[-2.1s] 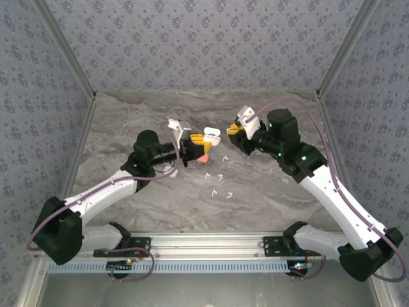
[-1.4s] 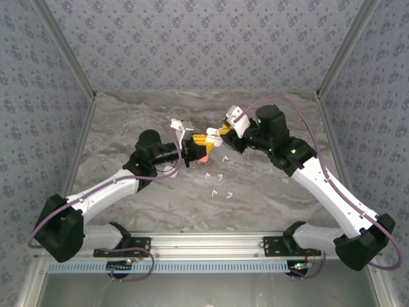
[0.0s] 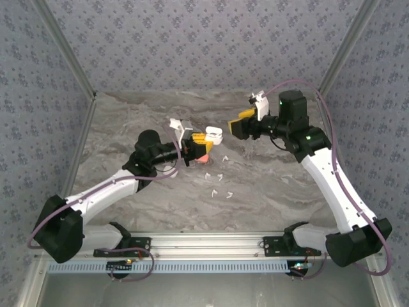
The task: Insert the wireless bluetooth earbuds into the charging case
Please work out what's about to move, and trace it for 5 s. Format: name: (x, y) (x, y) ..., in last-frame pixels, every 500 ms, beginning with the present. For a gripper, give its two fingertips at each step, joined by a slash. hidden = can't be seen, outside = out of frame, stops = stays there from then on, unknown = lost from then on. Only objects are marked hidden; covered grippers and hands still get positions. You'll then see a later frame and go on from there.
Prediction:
white charging case: (213, 136) (206, 137) (204, 138) (204, 138) (204, 138) (204, 138) (207, 140) stops
white earbud: (217, 136) (210, 137) (208, 138) (208, 138) (208, 138) (208, 138) (211, 140) hidden hidden hidden hidden
white earbud: (225, 159) (225, 159) (225, 159) (225, 159) (225, 159) (226, 158) (226, 134) (216, 131) (208, 136) (207, 138) (207, 140)
robot's left gripper: (210, 139)/(212, 142) (202, 141)/(203, 144) (201, 142)/(203, 145) (201, 142)/(202, 144) (201, 142)/(202, 144) (201, 142)/(203, 144) (205, 144)/(206, 147) (207, 145)/(208, 147) stops
robot's right gripper: (229, 124)/(239, 117) (228, 146)/(238, 144) (222, 158)/(230, 156) (221, 156)/(226, 155) (223, 158)/(227, 156) (226, 155)/(229, 154) (234, 125)/(237, 123) (212, 130)/(215, 127) (208, 134)/(211, 131) (208, 137)/(210, 134) (208, 140)/(212, 134)

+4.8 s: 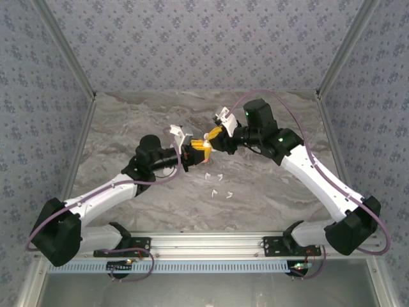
white charging case: (210, 141) (210, 141) (210, 141) (210, 142) (207, 151) (201, 166) (198, 173) stops
robot's left gripper: (208, 145)/(209, 148) (208, 145)/(210, 147) (208, 145)/(210, 147) (208, 144)/(209, 147) (207, 144)/(209, 147) (201, 165)/(203, 166) (194, 173)/(197, 173) (190, 174)/(198, 173) (160, 150)/(174, 146) (127, 149)/(140, 138) (124, 155)/(138, 143)
robot's right gripper: (207, 140)/(210, 136) (217, 134)/(225, 123) (208, 146)/(217, 135) (209, 148)/(216, 135) (213, 144)/(224, 130) (230, 133)/(247, 128) (233, 132)/(251, 128) (241, 129)/(257, 129) (222, 137)/(238, 134) (184, 150)/(197, 140) (176, 155)/(186, 145)

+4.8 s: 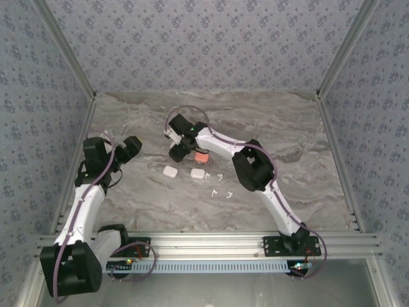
white charging case: (177, 146) (180, 146) (186, 144) (197, 133) (196, 132) (195, 132) (195, 132) (196, 132) stops
robot's left gripper: (125, 153)/(138, 141) (124, 156)/(137, 144) (129, 155)/(142, 144) (164, 136)/(173, 134) (187, 138)/(194, 139) (192, 137)/(196, 138) (193, 137)/(195, 137) (195, 134)/(197, 136) stops
robot's right gripper: (176, 155)/(187, 145) (176, 153)/(183, 146) (188, 148)/(193, 142) (200, 140)/(206, 132) (200, 140)/(205, 132) (198, 142)/(203, 134) (197, 144)/(203, 133) (213, 132)/(228, 118) (203, 134)/(216, 120) (203, 129)/(215, 116) (203, 123)/(216, 111)

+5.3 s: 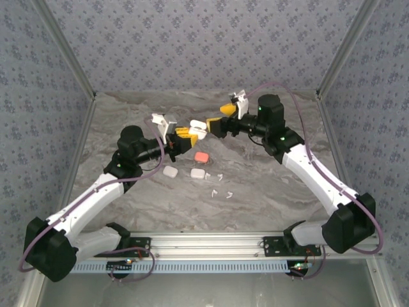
white charging case: (198, 129) (190, 136) (190, 137) (189, 137) (190, 138) (191, 138) (195, 137) (199, 135) stops
white earbud: (229, 194) (229, 194) (229, 194) (229, 194) hidden hidden hidden hidden (206, 132) stops
robot's left gripper: (194, 133)/(196, 135) (187, 140)/(190, 142) (186, 140)/(188, 142) (186, 141)/(189, 143) (187, 141)/(189, 143) (187, 141)/(189, 143) (194, 140)/(195, 143) (200, 138)/(201, 140) stops
robot's right gripper: (207, 121)/(221, 110) (227, 153)/(240, 150) (229, 185)/(240, 183) (227, 191)/(235, 189) (228, 192)/(234, 191) (228, 179)/(231, 178) (231, 130)/(234, 129) (208, 129)/(210, 125) (207, 133)/(208, 130) (204, 136)/(207, 129) (217, 124)/(223, 116)

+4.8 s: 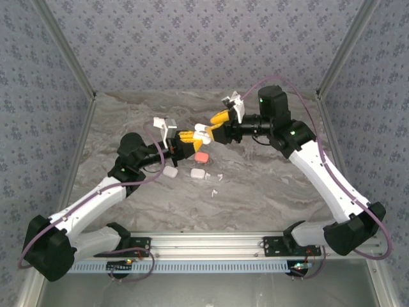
white charging case: (203, 134) (196, 131) (190, 138) (190, 138) (191, 138) (191, 138) (192, 138) (194, 138) (198, 138) stops
white earbud: (206, 134) (200, 132) (194, 138) (194, 138) (195, 138) (195, 138) (195, 138) (197, 138) (202, 138) hidden hidden
white earbud: (214, 193) (214, 193) (214, 193) (214, 193) (214, 193) (214, 193) (215, 194) (219, 171) (215, 127) (203, 130) (195, 133)
robot's left gripper: (200, 137)/(201, 140) (193, 135)/(194, 138) (187, 141)/(189, 143) (187, 141)/(189, 144) (188, 141)/(190, 144) (188, 141)/(190, 144) (188, 142)/(190, 144) (191, 142)/(193, 144) (195, 141)/(197, 144) stops
robot's right gripper: (207, 131)/(212, 122) (227, 139)/(236, 135) (217, 183)/(224, 181) (211, 189)/(216, 186) (210, 192)/(215, 189) (210, 192)/(215, 190) (213, 193)/(215, 191) (220, 166)/(222, 164) (216, 124)/(219, 121) (199, 127)/(202, 125) (196, 130)/(199, 127)

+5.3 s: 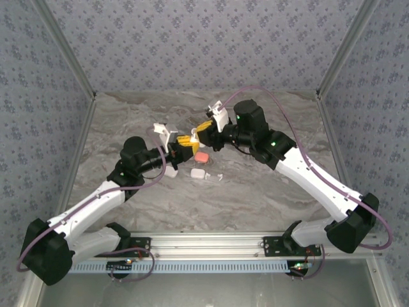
white charging case: (198, 138) (198, 138) (198, 137) (198, 137) (198, 138) (196, 137) (180, 140) (179, 147) (182, 154) hidden hidden
robot's left gripper: (195, 141)/(197, 143) (196, 141)/(198, 144) (196, 141)/(198, 143) (196, 141)/(197, 143) (195, 140)/(197, 143) (193, 139)/(195, 141) (173, 138)/(176, 138) (179, 154)/(182, 153) (176, 156)/(183, 153) (143, 138)/(156, 132) (116, 149)/(128, 138)
robot's right gripper: (196, 132)/(198, 130) (195, 135)/(200, 130) (207, 129)/(221, 119) (194, 143)/(204, 133) (197, 143)/(204, 131) (208, 135)/(225, 123) (240, 126)/(260, 127) (235, 132)/(254, 134) (225, 141)/(245, 138) (192, 157)/(209, 146) (171, 175)/(183, 160)

